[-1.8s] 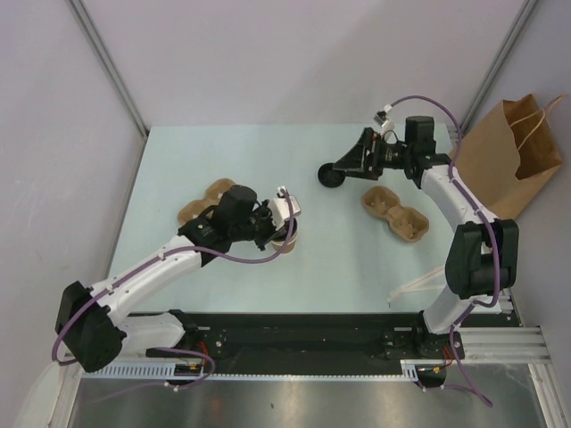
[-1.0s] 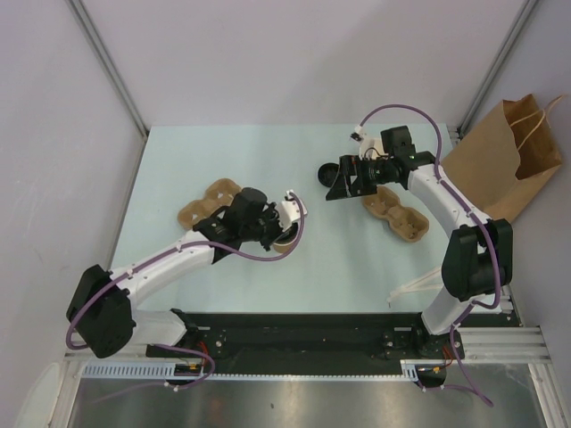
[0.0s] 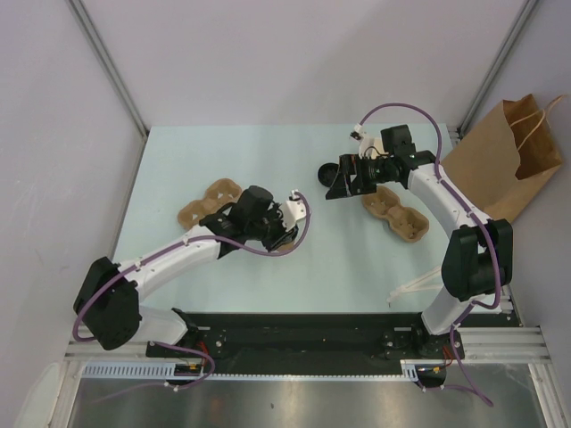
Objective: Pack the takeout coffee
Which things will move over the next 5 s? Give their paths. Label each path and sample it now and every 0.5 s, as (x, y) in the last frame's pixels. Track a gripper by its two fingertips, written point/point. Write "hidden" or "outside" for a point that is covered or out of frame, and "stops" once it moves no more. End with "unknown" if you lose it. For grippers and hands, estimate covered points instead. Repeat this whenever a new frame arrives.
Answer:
robot's left gripper: (287, 232)/(291, 241) (280, 202)/(296, 230) (232, 177)/(254, 186) (270, 214)/(270, 214) (279, 224)/(279, 224) (282, 227)/(282, 227) (283, 227)/(283, 227) (285, 230)/(285, 230) (283, 227)/(283, 227) (285, 232)/(285, 232) (291, 240)/(291, 240)
robot's right gripper: (327, 196)/(345, 194) (323, 190)/(341, 182) (312, 159)/(328, 149) (283, 205)/(285, 208) (282, 215)/(282, 215) (285, 223)/(285, 223) (288, 226)/(288, 226) (289, 226)/(289, 226) (288, 226)/(288, 226) (284, 227)/(284, 227) (280, 228)/(280, 228)

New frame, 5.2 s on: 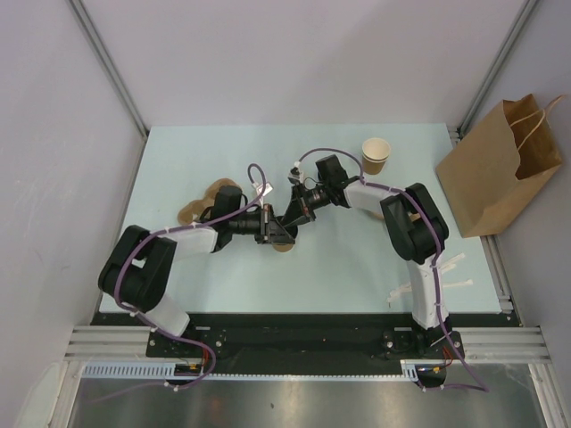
brown coffee cup with black lid: (282, 234) (282, 234) (282, 234) (282, 234) (282, 234) (282, 233) (281, 232) (262, 191) (212, 148) (192, 159) (190, 176)
robot's left gripper: (293, 241)/(293, 241) (290, 241)/(291, 241) (269, 202)/(284, 213) (262, 202)/(281, 221) (274, 214)/(290, 236) (278, 216)/(291, 236) (278, 217)/(290, 237) (268, 200)/(280, 218) (193, 126)/(214, 136) (173, 153)/(193, 158) (179, 166)/(200, 170)
robot's right gripper: (280, 228)/(280, 228) (280, 227)/(280, 227) (274, 202)/(276, 204) (313, 180)/(325, 184) (328, 194)/(345, 196) (330, 194)/(347, 195) (332, 193)/(349, 195) (335, 190)/(352, 193) stops

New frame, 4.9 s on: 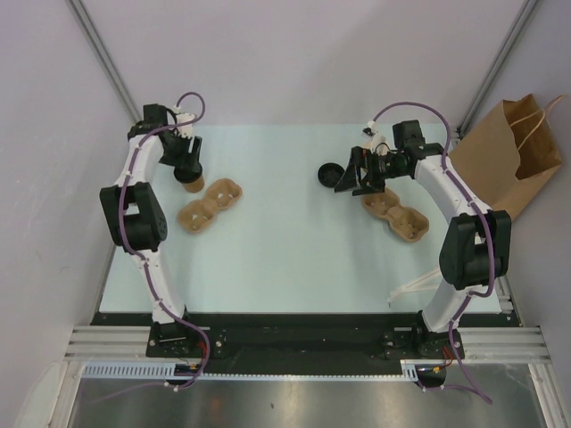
brown paper bag: (498, 167) (498, 167) (498, 167) (498, 167) (498, 167) (497, 166) (498, 135) (434, 101) (323, 144) (300, 194) (286, 220)
robot's left gripper: (180, 166)/(199, 170) (177, 165)/(202, 171) (165, 131)/(193, 139) (182, 141)/(211, 155) (187, 145)/(216, 159) (187, 145)/(216, 160) (186, 143)/(215, 158) (188, 148)/(217, 161) (190, 157)/(219, 168) (195, 164)/(223, 172) (208, 162)/(232, 169)
robot's right gripper: (336, 190)/(353, 193) (337, 188)/(354, 191) (385, 150)/(407, 147) (485, 136)/(530, 131) (498, 163)/(540, 162) (500, 159)/(518, 159) (524, 143)/(524, 143) (458, 102)/(458, 102) (361, 148)/(361, 148) (322, 192)/(322, 192) (293, 224)/(301, 195)

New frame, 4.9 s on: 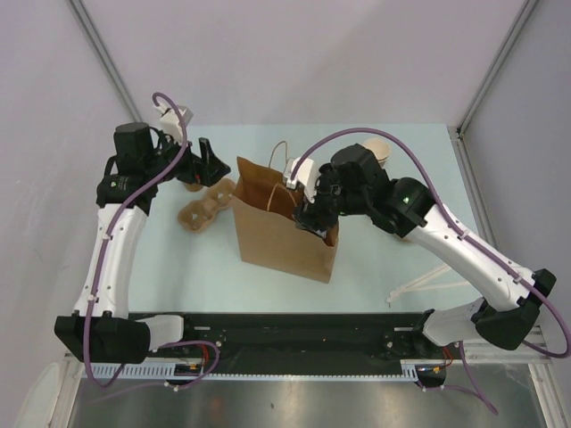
brown paper bag: (285, 220) (287, 219) (291, 216) (294, 215) (296, 216) (298, 218) (284, 233) (291, 232) (304, 224) (298, 227) (288, 231)
robot's left gripper: (204, 161)/(230, 168) (220, 167)/(244, 181) (222, 138)/(245, 162) (250, 130)/(267, 159) (246, 140)/(263, 177) (248, 171)/(262, 207) (245, 163)/(261, 196) (252, 169)/(270, 201) (253, 208)/(261, 243) (249, 165)/(266, 193) (256, 174)/(276, 192)
robot's right gripper: (296, 225)/(304, 200) (299, 197)/(316, 163) (334, 212)/(349, 199) (336, 210)/(336, 210) (338, 196)/(338, 196) (339, 183)/(339, 183) (319, 200)/(319, 200) (315, 187)/(315, 187) (327, 172)/(327, 172) (311, 176)/(311, 176) (290, 174)/(290, 174)

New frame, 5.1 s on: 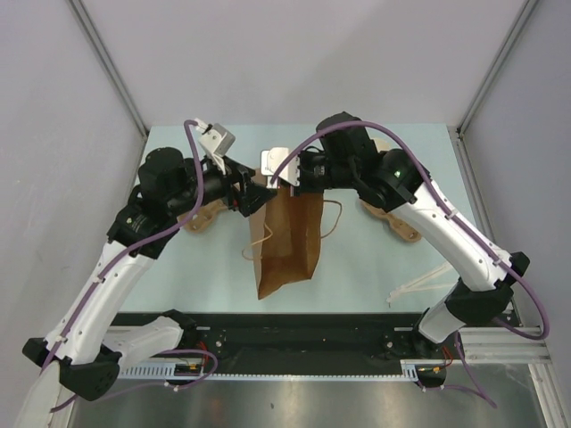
brown paper bag: (285, 232) (275, 230) (267, 228) (304, 223) (305, 229) (308, 229) (303, 226) (307, 228) (301, 227) stops
brown pulp cup carrier: (210, 205) (210, 205) (210, 205) (210, 205) (210, 205) (210, 205) (211, 206) (212, 206) (217, 205) (219, 170) (201, 107)
robot's left gripper: (256, 172)/(277, 190) (257, 179)/(262, 183) (255, 180)/(255, 180) (241, 168)/(263, 183) (201, 133)/(225, 155) (214, 150)/(222, 174) (228, 164)/(227, 185) (236, 175)/(231, 193) (234, 185)/(233, 188) (213, 146)/(213, 146) (151, 78)/(151, 78)
robot's right gripper: (286, 175)/(286, 174) (273, 178)/(274, 168) (287, 176)/(290, 152) (301, 164)/(301, 164) (307, 169)/(307, 169) (307, 168)/(307, 168) (308, 168)/(308, 168) (306, 170)/(306, 170) stops

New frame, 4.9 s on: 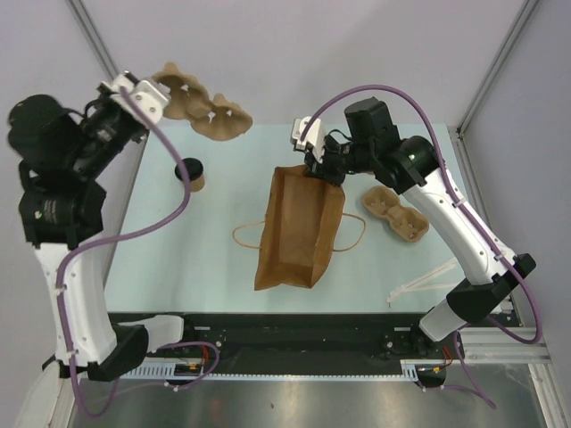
brown paper bag: (300, 227) (300, 221) (300, 221) (301, 219) (301, 218) (297, 215) (298, 217) (299, 218) (298, 210) (299, 211) (296, 217)
brown pulp cup carrier: (199, 103) (221, 133) (270, 190) (292, 201) (293, 197) (288, 200) (291, 206) (291, 211) (292, 218) (294, 223) (295, 224)
robot's left gripper: (155, 81)/(155, 81) (170, 105)/(170, 105) (239, 154)/(239, 154) (277, 176)/(277, 176) (279, 169)/(279, 169) (278, 176)/(278, 176) (293, 186)/(293, 187) (291, 186)/(291, 186) (293, 183)/(293, 184) (295, 182)/(294, 188) (300, 164)/(297, 181)

